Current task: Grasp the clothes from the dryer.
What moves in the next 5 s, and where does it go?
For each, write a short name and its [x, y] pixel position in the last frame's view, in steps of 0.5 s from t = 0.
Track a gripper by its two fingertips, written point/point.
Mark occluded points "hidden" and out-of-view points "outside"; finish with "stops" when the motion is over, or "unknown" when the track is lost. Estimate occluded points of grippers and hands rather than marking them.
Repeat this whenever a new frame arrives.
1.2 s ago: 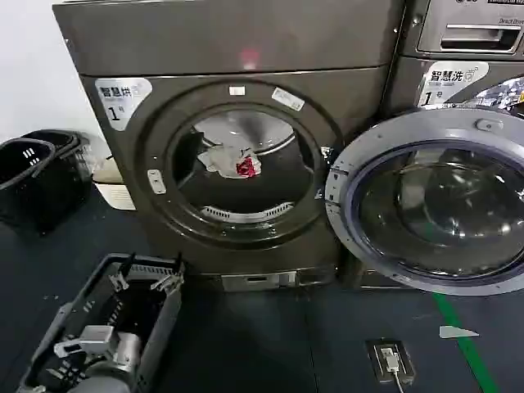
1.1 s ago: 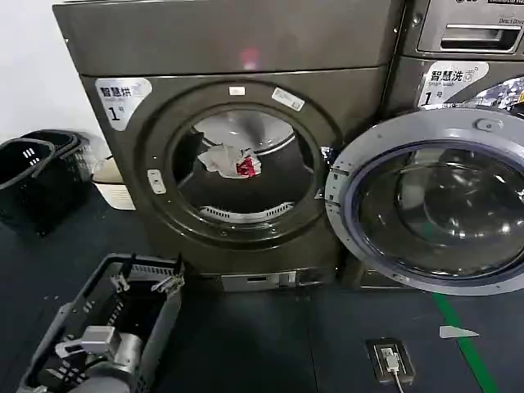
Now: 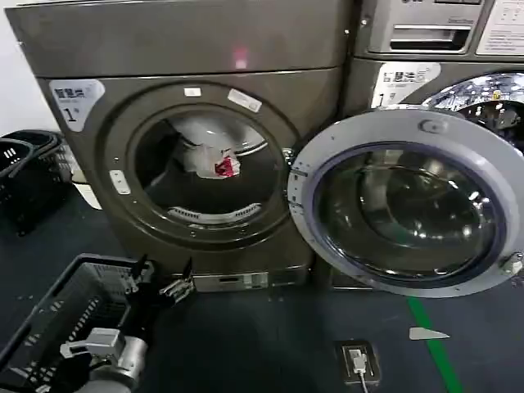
white and red garment: [209, 162] [202, 164] [201, 170] [200, 178] [196, 185] [192, 196] [188, 206] hidden hidden hidden hidden
black two-finger gripper: [146, 255]/[191, 257] [150, 249]/[195, 254] [146, 242]/[191, 248] [139, 240]/[184, 243] [137, 239]/[182, 242] [142, 239]/[187, 243] [143, 239]/[188, 243] [143, 238]/[188, 242] [148, 223]/[188, 226] [153, 208]/[188, 210] [156, 214]/[188, 218]

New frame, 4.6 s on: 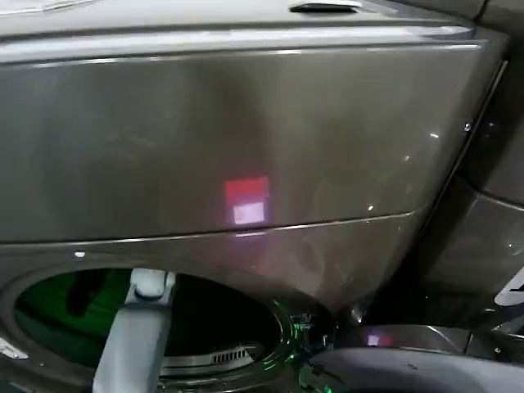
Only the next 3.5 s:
black two-finger gripper: [154, 205]/[188, 207] [156, 216]/[187, 220] [160, 225]/[188, 231] [165, 235]/[189, 240] [173, 240]/[183, 242] [169, 230]/[175, 231] [169, 210]/[175, 212] [181, 206]/[187, 208]

